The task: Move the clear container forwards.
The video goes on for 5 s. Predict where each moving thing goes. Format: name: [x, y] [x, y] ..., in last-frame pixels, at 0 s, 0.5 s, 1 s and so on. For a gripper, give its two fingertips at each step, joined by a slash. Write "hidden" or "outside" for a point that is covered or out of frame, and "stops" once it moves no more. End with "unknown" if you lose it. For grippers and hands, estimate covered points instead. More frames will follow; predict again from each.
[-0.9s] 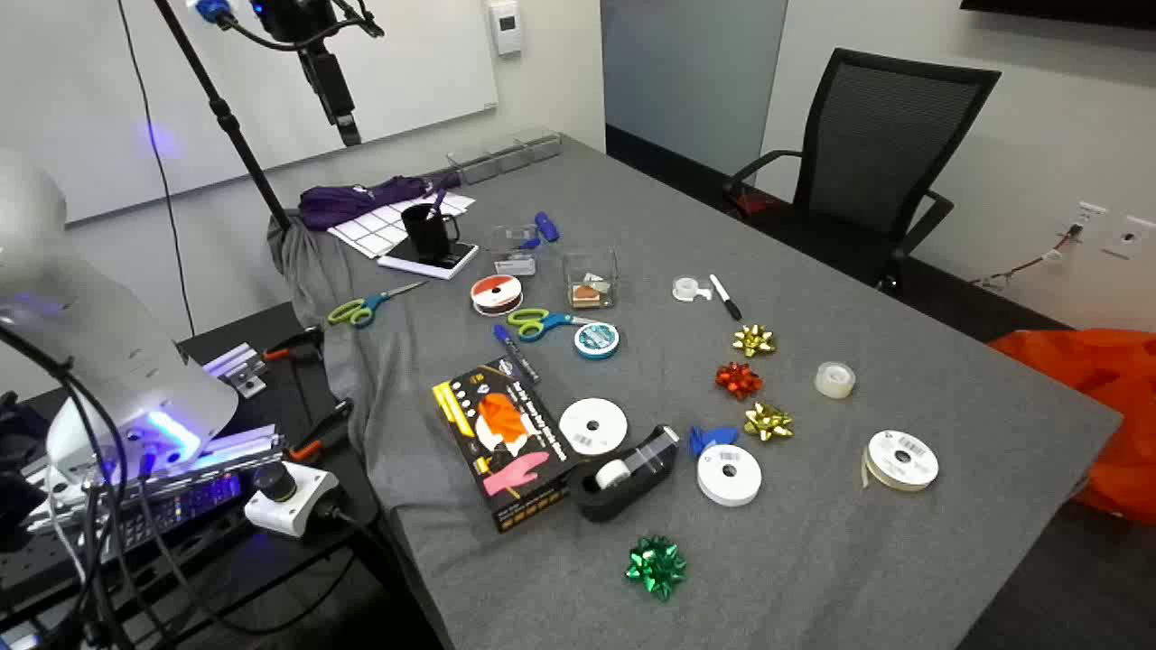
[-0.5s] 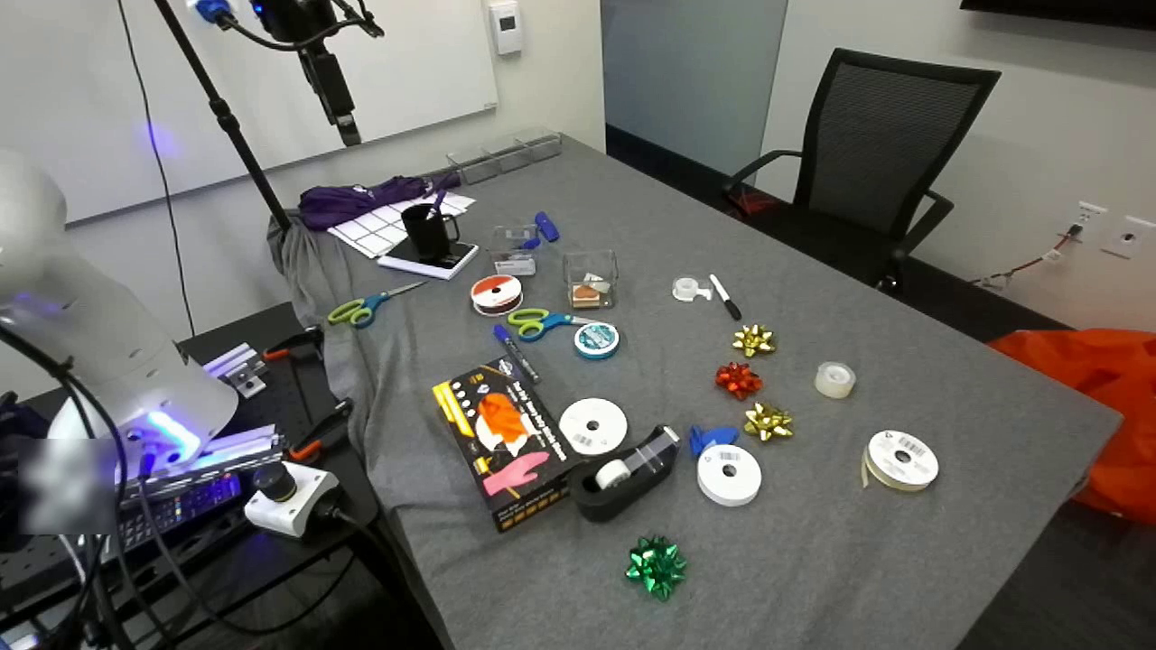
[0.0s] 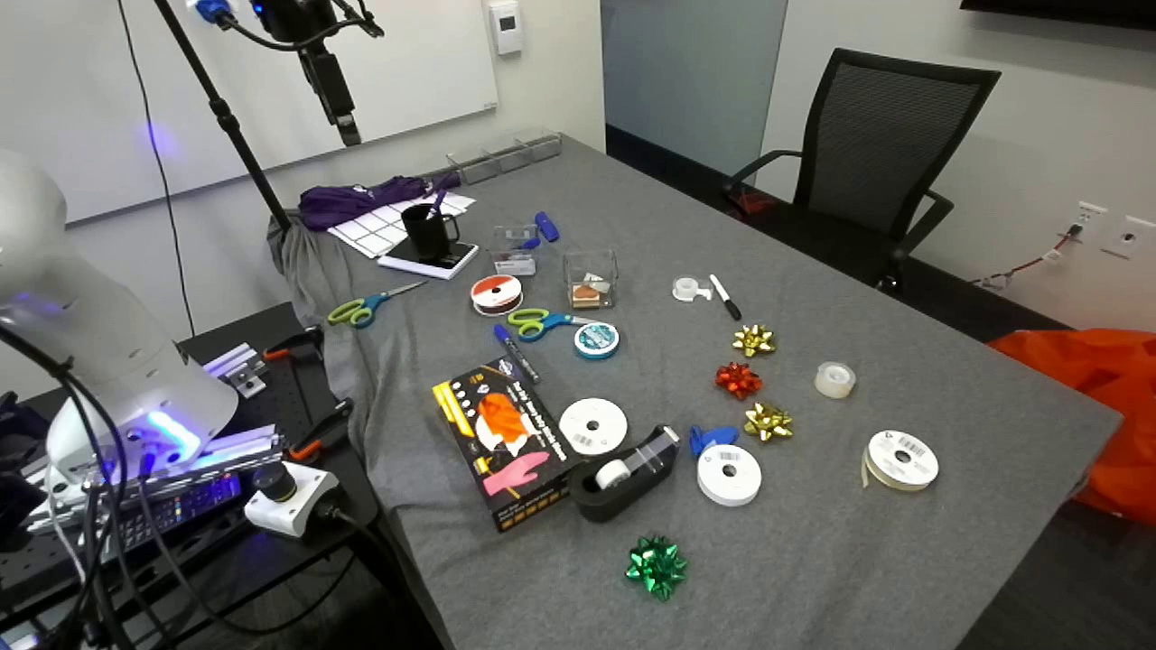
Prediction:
gripper: [355, 140]/[340, 122] [355, 140]/[340, 122] [355, 140]/[340, 122] [355, 139]/[340, 120] [391, 125]/[392, 95] [447, 147]/[465, 114] [466, 168]/[493, 140] [468, 183]/[491, 161] [469, 187]/[492, 166] [485, 234]/[505, 212] [485, 265]/[500, 243]

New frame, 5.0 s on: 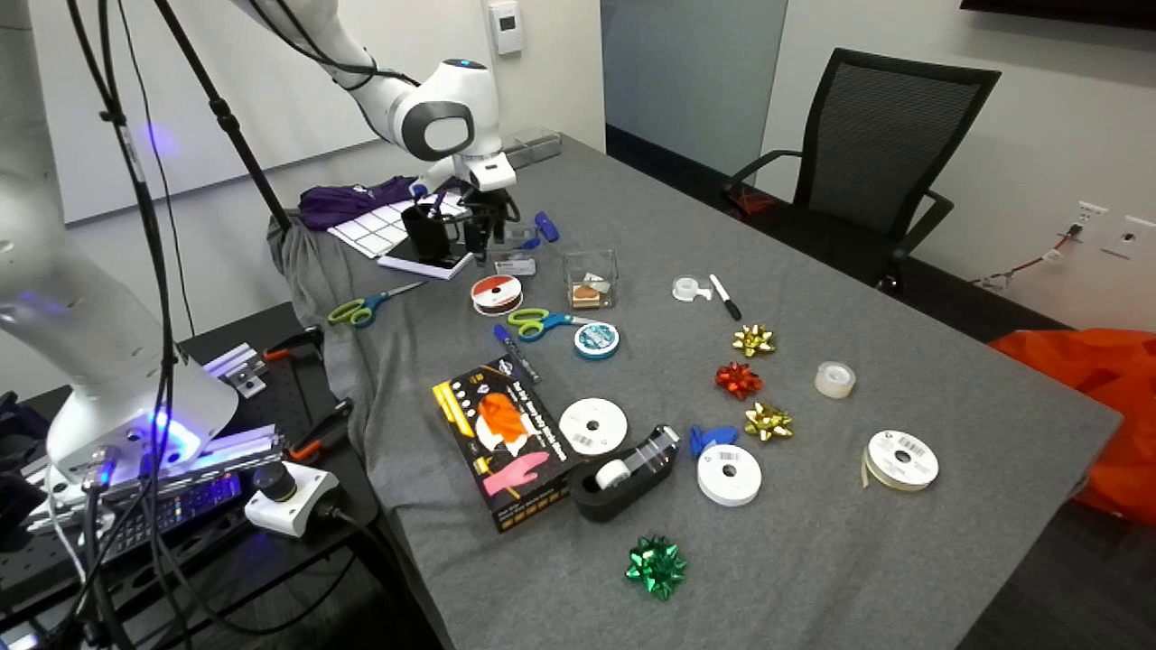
clear plastic container: [515, 251] [517, 250] [518, 250] [520, 249] [522, 238] [500, 245] [457, 275] [440, 308] [443, 330] stops
gripper: [485, 265]/[500, 243] [493, 271]/[503, 253] [502, 269]/[505, 264] [505, 260]/[506, 258] [508, 251]/[508, 250] [488, 258]/[488, 257] [444, 290]/[444, 289] [432, 324]/[431, 322] [454, 338]/[445, 327] [462, 341]/[442, 318] [448, 320]/[433, 295]

